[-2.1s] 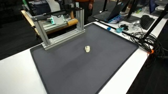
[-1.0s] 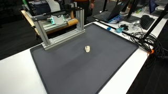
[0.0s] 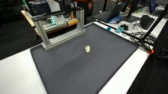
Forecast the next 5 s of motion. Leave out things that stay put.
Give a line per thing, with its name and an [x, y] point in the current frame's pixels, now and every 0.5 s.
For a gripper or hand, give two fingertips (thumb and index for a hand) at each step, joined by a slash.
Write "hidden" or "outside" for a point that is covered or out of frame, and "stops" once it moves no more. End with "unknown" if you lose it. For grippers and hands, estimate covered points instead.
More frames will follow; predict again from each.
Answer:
gripper: [67, 1]/outside [67, 2]/[75, 0] [67, 2]/[76, 0] [67, 4]/[76, 2] [67, 4]/[76, 3] [67, 2]/[76, 0] [67, 4]/[76, 2] [68, 7]/[77, 5] [68, 9]/[76, 7] [69, 9]/[74, 8] [68, 8]/[74, 7]

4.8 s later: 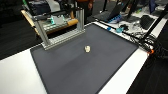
wooden hand roller: [72, 20] [73, 19] [72, 19] [73, 19] [78, 18] [86, 17] [94, 20] [93, 27] [91, 35] [90, 38] [89, 41]
human hand: [88, 7]/[90, 9] [88, 7]/[90, 9] [89, 7]/[90, 8] [89, 7]/[90, 8] [91, 7]/[92, 8] [96, 6]/[97, 7] [104, 3]/[106, 5] outside outside outside [95, 8]/[96, 10]
gripper: [68, 9]/[74, 8] [68, 7]/[74, 6] [67, 7]/[74, 6] [68, 7]/[72, 6] [71, 5]/[76, 4] [81, 2]/[86, 1] [91, 4]/[95, 3] [89, 9]/[94, 8] [90, 21]/[95, 20] [89, 26]/[94, 26] [84, 30]/[90, 29]

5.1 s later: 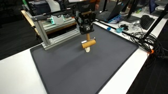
wooden hand roller: [88, 42] [88, 42] [87, 43] [88, 44] [88, 44] [88, 45] [87, 46] [87, 45] [88, 46] [90, 47] [90, 48]
piece of white dough: [87, 49] [87, 49] [88, 49] [88, 49] [88, 50] [88, 51] [88, 51] stops
gripper: [84, 30]/[90, 29] [83, 31]/[89, 29] [83, 32]/[88, 31] [85, 33]/[90, 32] [85, 34]/[91, 33] [85, 35]/[91, 34] [84, 35]/[90, 35] [84, 34]/[90, 34] [87, 35]/[92, 34] [88, 37]/[94, 36] [88, 38]/[94, 37]

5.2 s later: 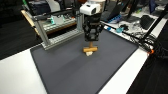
wooden hand roller: [90, 48] [91, 49] [91, 52] [91, 55] [90, 56] [88, 51] [86, 43] [87, 41] [89, 43] [90, 45] [90, 47]
gripper: [89, 38]/[95, 38] [89, 39]/[95, 39] [90, 40]/[96, 41] [89, 43]/[95, 44] [88, 45]/[95, 46] [83, 36]/[91, 35] [81, 28]/[87, 27] [82, 27]/[87, 25] [86, 29]/[88, 27] [88, 32]/[89, 29] [88, 35]/[89, 31]

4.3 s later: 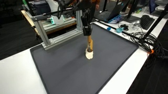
wooden hand roller: [90, 44] [90, 46] [90, 48] [90, 51] [88, 52] [86, 52] [90, 52] [92, 51] [85, 45] [77, 34] [71, 28]
human hand: [96, 9]/[97, 10] [96, 9]/[97, 10] [96, 9]/[97, 10] outside outside outside outside outside [96, 10]/[97, 12] [99, 8]/[100, 10] [100, 7]/[102, 9]
gripper: [87, 31]/[88, 28] [88, 34]/[89, 30] [87, 37]/[88, 33] [87, 41]/[89, 37] [87, 41]/[88, 38] [85, 41]/[87, 38] [88, 41]/[90, 37] [91, 41]/[93, 37] [79, 30]/[83, 27] [64, 15]/[69, 13] [65, 15]/[70, 13]

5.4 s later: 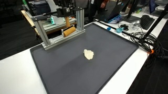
wooden hand roller: [69, 29] [72, 14] [74, 6] [76, 6] [76, 8] [70, 13] [71, 13] [73, 14] [73, 14] [72, 15] [72, 15]
human hand: [101, 7]/[102, 8] [106, 7]/[107, 8] [110, 7]/[111, 9] stops
gripper: [63, 13]/[68, 12] outside outside outside outside outside outside outside outside [69, 1]/[73, 1] [67, 3]/[72, 2]

